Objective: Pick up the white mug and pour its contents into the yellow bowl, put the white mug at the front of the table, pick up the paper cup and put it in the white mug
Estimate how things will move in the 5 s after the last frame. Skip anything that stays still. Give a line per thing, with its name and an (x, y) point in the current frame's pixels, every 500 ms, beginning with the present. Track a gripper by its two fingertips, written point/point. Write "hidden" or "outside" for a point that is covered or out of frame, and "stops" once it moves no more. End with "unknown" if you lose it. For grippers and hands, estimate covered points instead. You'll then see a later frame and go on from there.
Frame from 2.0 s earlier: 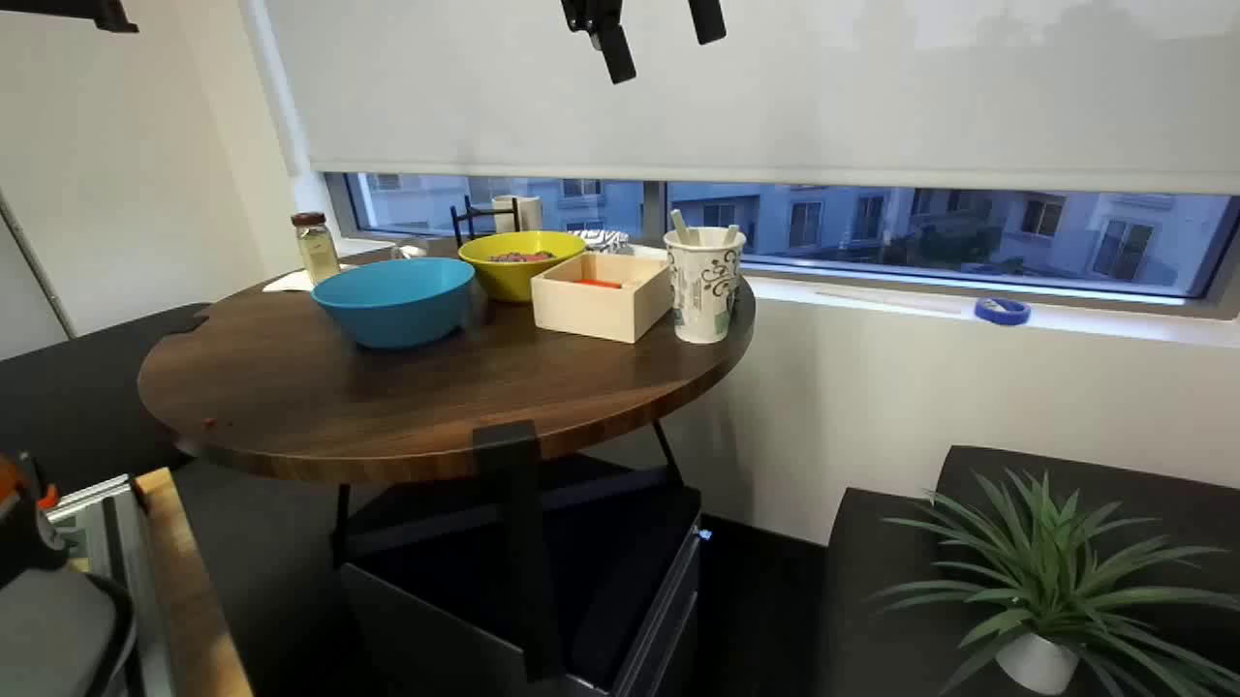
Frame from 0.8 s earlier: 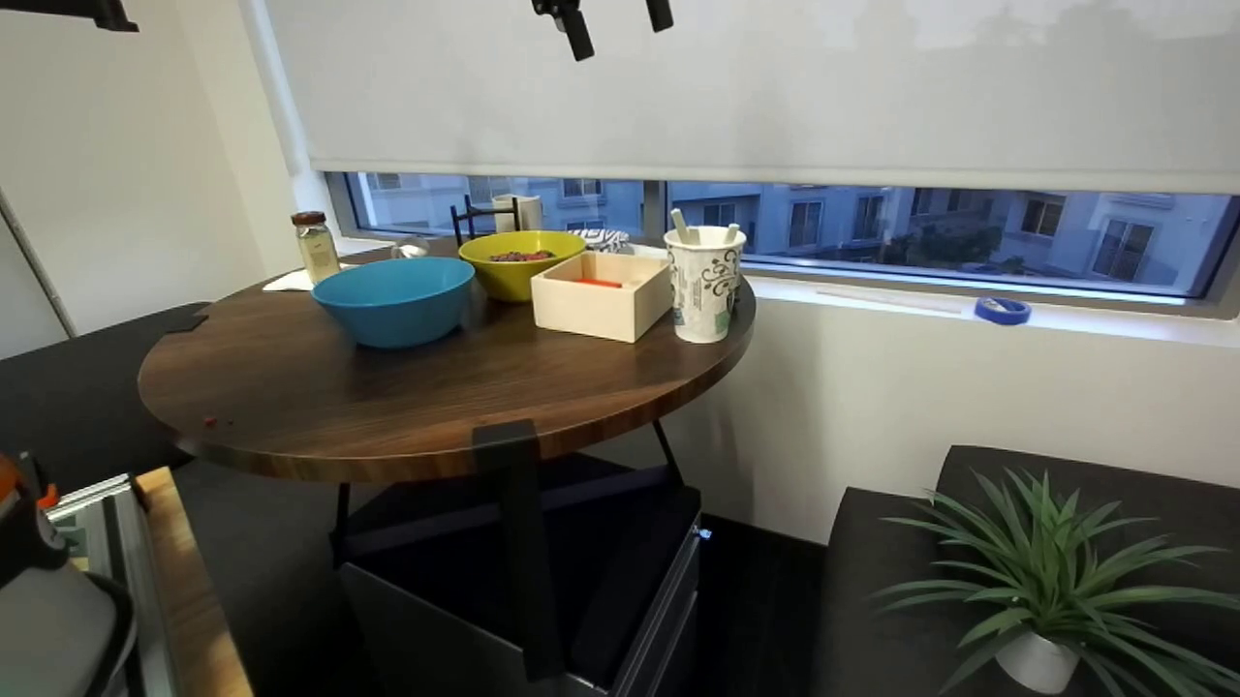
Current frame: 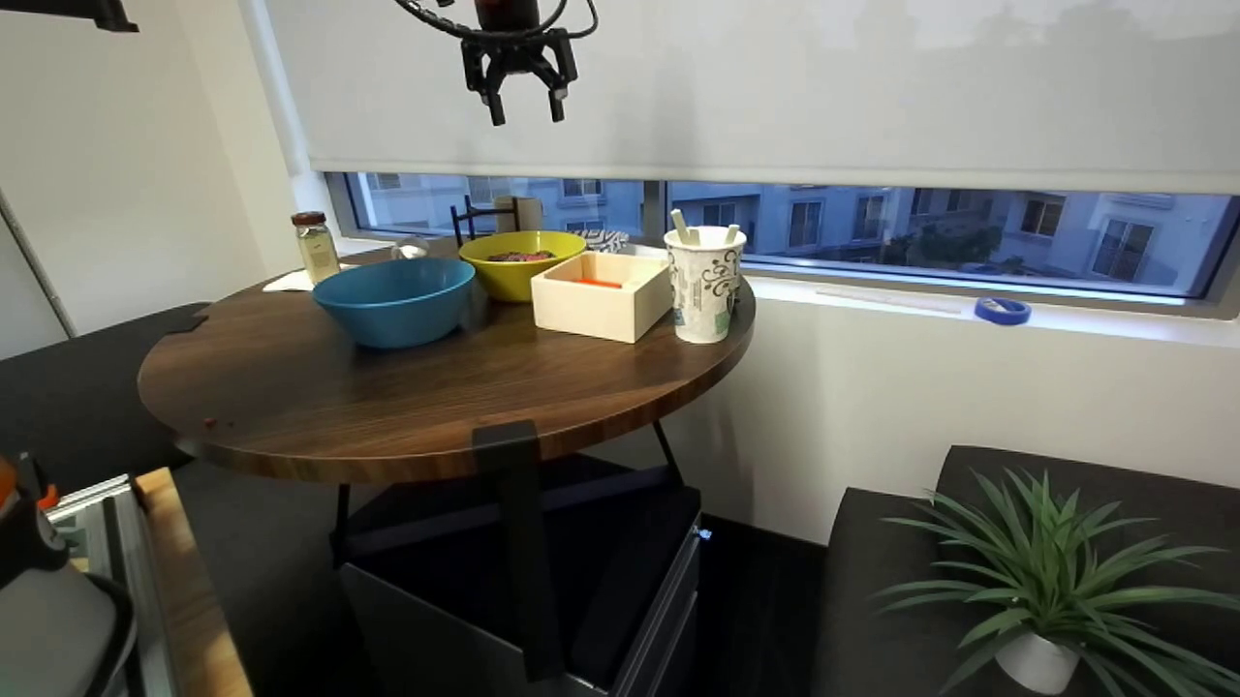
white mug: (519, 227) (519, 227) (519, 227) (519, 227) (519, 227) (523, 212) (529, 192) (532, 142) (531, 80) (530, 51) (533, 42)
gripper: (558, 121)/(503, 126) (545, 161)/(495, 163) (546, 186)/(501, 189) (558, 193)/(516, 193) (557, 208)/(526, 207) (545, 210)/(539, 210) (544, 189)/(541, 189) (554, 118)/(551, 119) (550, 28)/(547, 31) outside/(531, 3) outside/(529, 2)

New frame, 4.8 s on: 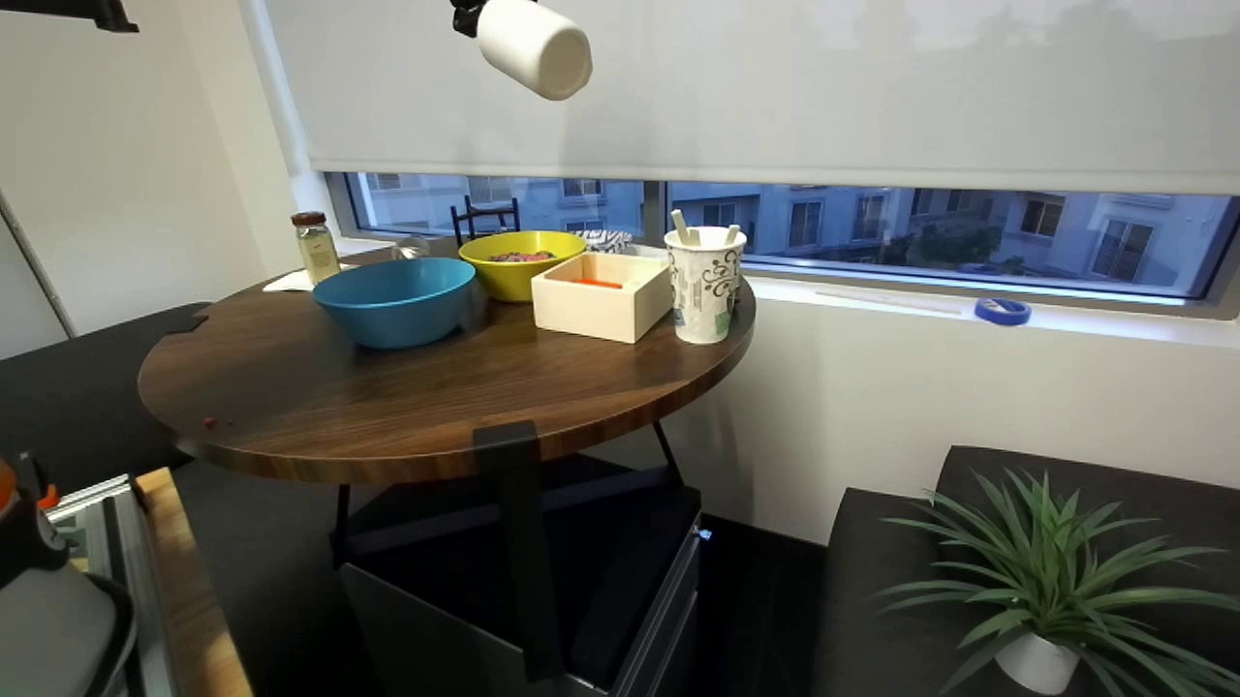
white mug: (535, 46) (529, 36) (530, 37) (532, 40) (562, 41) (598, 72) (615, 98) (613, 108) (621, 160) (641, 187) (651, 206)
gripper: outside/(531, 0) outside/(518, 1) (525, 4)/(526, 9) (518, 22)/(518, 26) outside (614, 24)/(612, 29) (633, 48)/(630, 51) (631, 51)/(628, 55) (636, 126)/(633, 128) (665, 164)/(662, 164) (674, 185)/(671, 184)

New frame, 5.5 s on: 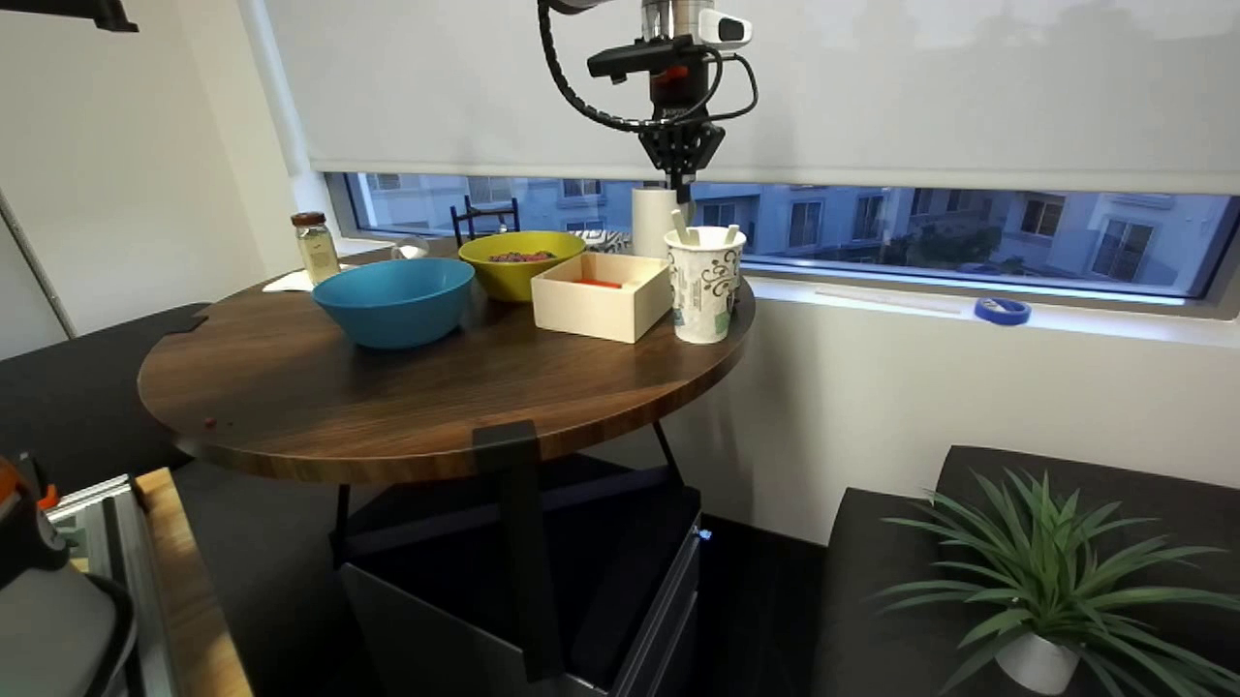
patterned paper cup: (703, 285) (703, 285) (703, 285) (703, 285) (703, 285) (703, 285) (703, 285) (703, 285) (707, 273) (716, 242) (709, 166)
gripper: (683, 204)/(680, 204) (688, 217)/(685, 217) (699, 214)/(677, 212) (713, 144)/(659, 147) (717, 99)/(656, 107) (694, 148)/(653, 147) (689, 205)/(667, 197) (692, 241)/(677, 230) (684, 257)/(679, 253) (698, 229)/(697, 228) (703, 133)/(701, 133)

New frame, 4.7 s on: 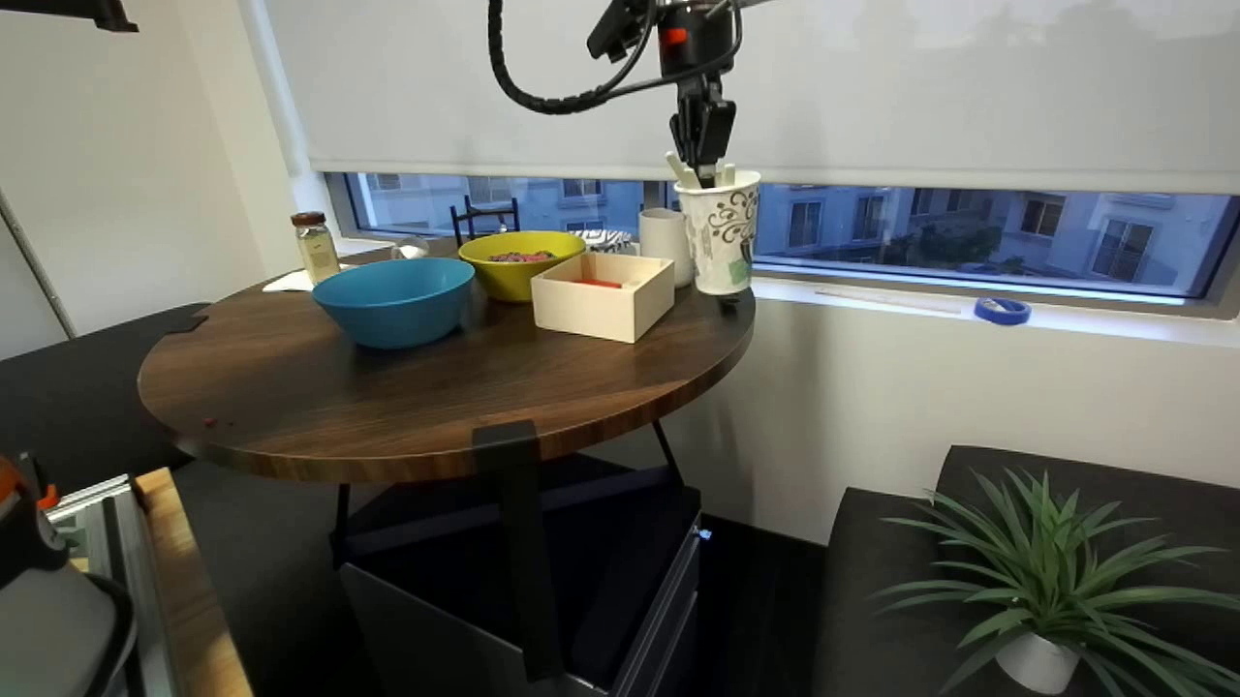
patterned paper cup: (719, 232) (703, 139) (674, 137) (669, 163) (670, 172) (670, 181) (666, 198) (666, 214) (665, 225) stops
gripper: (705, 204)/(704, 204) (684, 111)/(682, 111) (657, 112)/(655, 113) (652, 135)/(651, 135) (653, 145)/(651, 145) (655, 152)/(653, 152) (649, 170)/(648, 170) (654, 183)/(651, 183) (666, 169)/(639, 172) (671, 78)/(621, 92) (628, 34)/(574, 42)

